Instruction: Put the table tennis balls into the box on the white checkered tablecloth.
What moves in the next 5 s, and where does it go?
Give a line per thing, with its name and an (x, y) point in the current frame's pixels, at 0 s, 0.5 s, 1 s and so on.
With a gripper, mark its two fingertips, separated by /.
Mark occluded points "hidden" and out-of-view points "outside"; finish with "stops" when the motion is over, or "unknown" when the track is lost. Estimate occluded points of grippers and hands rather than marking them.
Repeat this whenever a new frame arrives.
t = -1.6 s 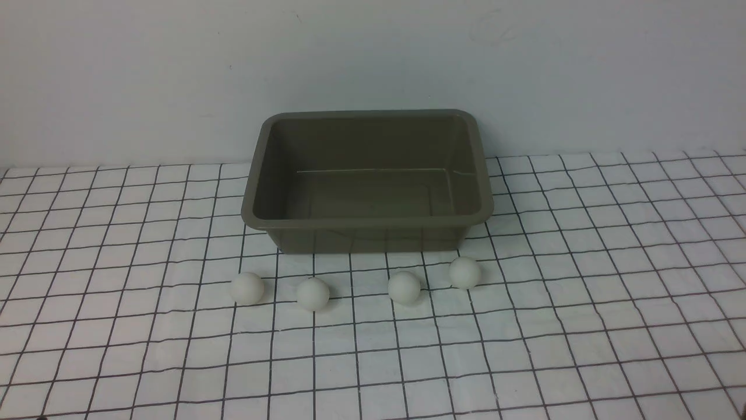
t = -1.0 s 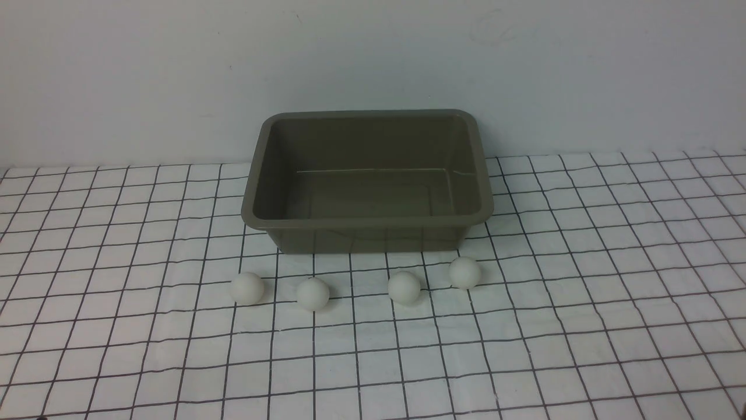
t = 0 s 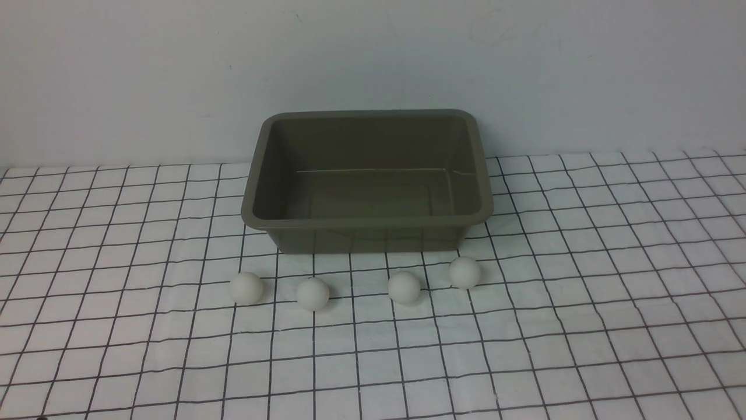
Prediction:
robot's left gripper: outside outside outside outside/(36, 382) outside/(14, 356) (28, 338)/(81, 342) (121, 259)/(170, 280) (167, 218)/(208, 235) (216, 252)/(242, 274) (232, 263)/(257, 282) (247, 274)/(271, 292)
robot's right gripper: outside outside outside outside outside outside outside (680, 338)/(712, 319) (675, 294)/(709, 276) stops

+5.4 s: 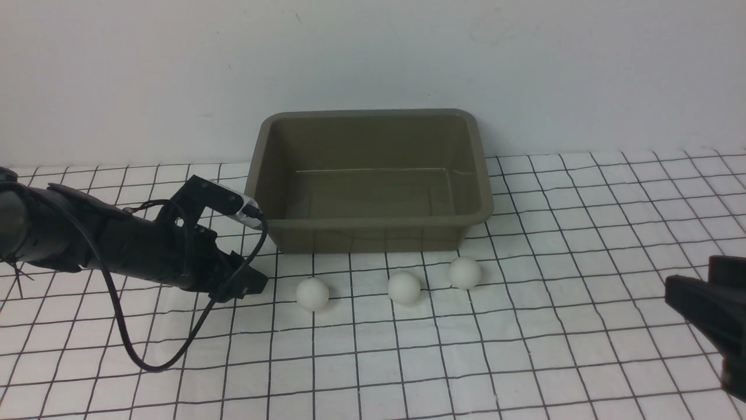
white table tennis ball: hidden hidden (289, 170) (324, 196) (352, 173) (377, 173) (408, 169) (417, 167) (411, 168) (396, 171) (387, 171)
white table tennis ball: (465, 273) (465, 273) (465, 273) (465, 273) (465, 273) (465, 273) (465, 273) hidden hidden (459, 156) (450, 203)
robot's left gripper: (248, 273)/(265, 284) (278, 212)/(294, 222) (288, 140)/(306, 150) (266, 128)/(284, 140) (190, 127)/(211, 140) (185, 136)/(207, 149) (184, 137)/(206, 150) (184, 137)/(206, 150) (184, 137)/(205, 150) (184, 137)/(206, 150) (192, 154)/(212, 165)
robot's right gripper: (672, 291)/(705, 274) (672, 290)/(705, 274) (672, 289)/(706, 272) (638, 280)/(667, 262) (560, 248)/(583, 234) (493, 244)/(521, 232) (450, 263)/(477, 252) (443, 277)/(470, 268) (471, 258)/(490, 249) (447, 162)/(466, 155) (434, 148)/(467, 127)

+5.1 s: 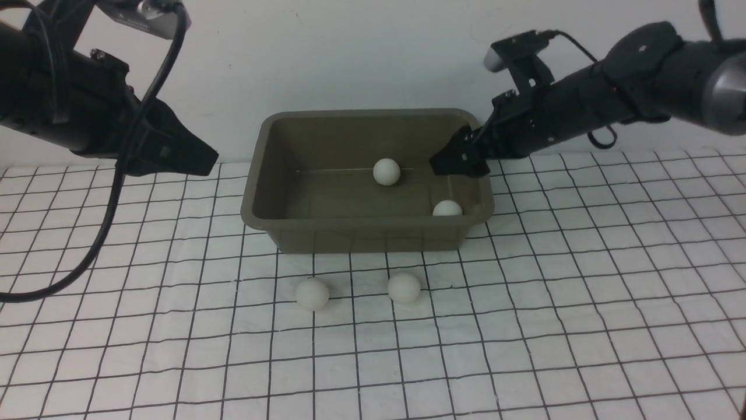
white table tennis ball: (386, 171) (394, 173) (403, 171) (402, 171) (399, 172) stops
white table tennis ball: (312, 294) (312, 294) (312, 294) (312, 294) (314, 294) (315, 294) hidden hidden (323, 166) (339, 170) (365, 177)
white table tennis ball: (448, 215) (436, 192) (441, 177) (441, 178) (438, 188) stops
robot's left gripper: (189, 158)/(210, 169) (199, 200)/(220, 208) (255, 313)/(276, 324) (290, 287)/(315, 296) (292, 281)/(328, 295) (289, 295)/(330, 306) (314, 290)/(354, 302) (327, 289)/(353, 297) (314, 167)/(342, 179) (353, 143)/(391, 159) (306, 109)/(328, 121)
robot's right gripper: (443, 117)/(477, 94) outside outside outside outside outside outside outside outside outside outside

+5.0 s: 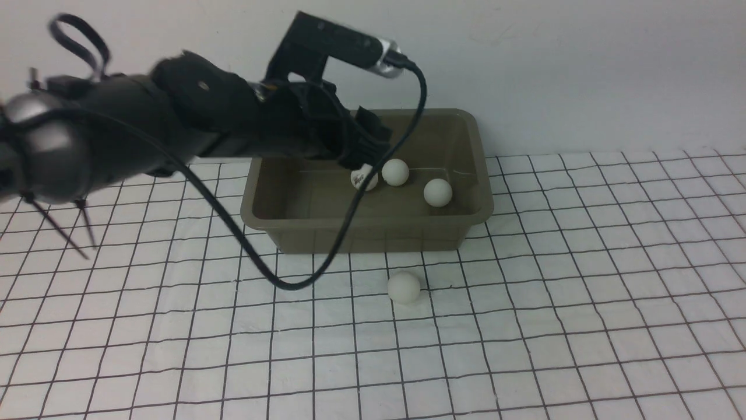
white table tennis ball: (404, 288) (404, 288) (404, 288) (404, 288) (404, 288) (404, 288) hidden hidden (403, 211) (407, 173) (402, 222)
robot's left gripper: (314, 107)/(337, 120) (159, 141)/(174, 151) (150, 133)/(167, 142) (150, 136)/(166, 145) (150, 138)/(166, 148) (150, 138)/(166, 148) (150, 139)/(166, 148) (150, 139)/(166, 148) (154, 147)/(170, 156) (160, 152)/(176, 161) (169, 130)/(185, 138)
robot's right gripper: outside (552, 2)/outside (456, 228)/(496, 209) (421, 292)/(463, 279) (386, 284)/(425, 270) (363, 284)/(400, 271) (361, 273)/(383, 261) (383, 212)/(407, 194) (386, 173)/(410, 157) (383, 137)/(420, 113) outside

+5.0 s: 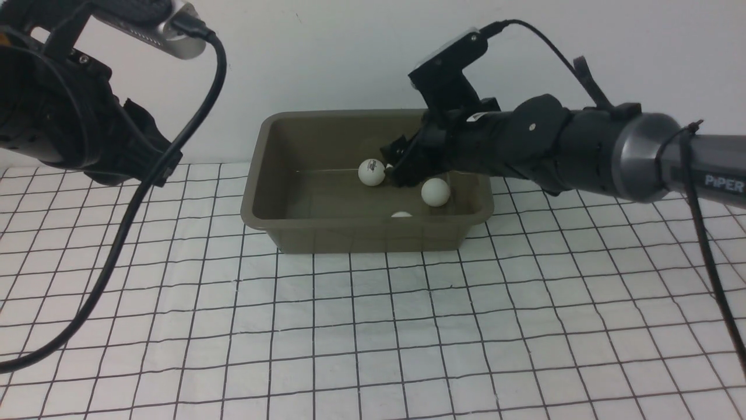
white table tennis ball: (402, 225) (385, 226) (379, 226) (384, 227) (391, 226) stops
robot's left gripper: (169, 128)/(185, 137) (172, 121)/(189, 129) (184, 119)/(200, 126) (189, 117)/(205, 125) (192, 117)/(208, 124) (194, 115)/(210, 123) (194, 115)/(210, 123) (194, 115)/(210, 122) (234, 66)/(250, 70) (246, 39)/(261, 40) outside/(5, 60)

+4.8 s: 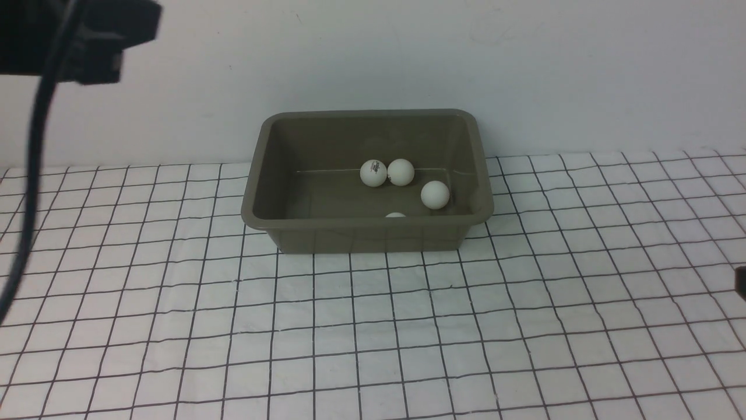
robot's left gripper: (125, 9)/(146, 20) outside outside (15, 419)/outside outside stops

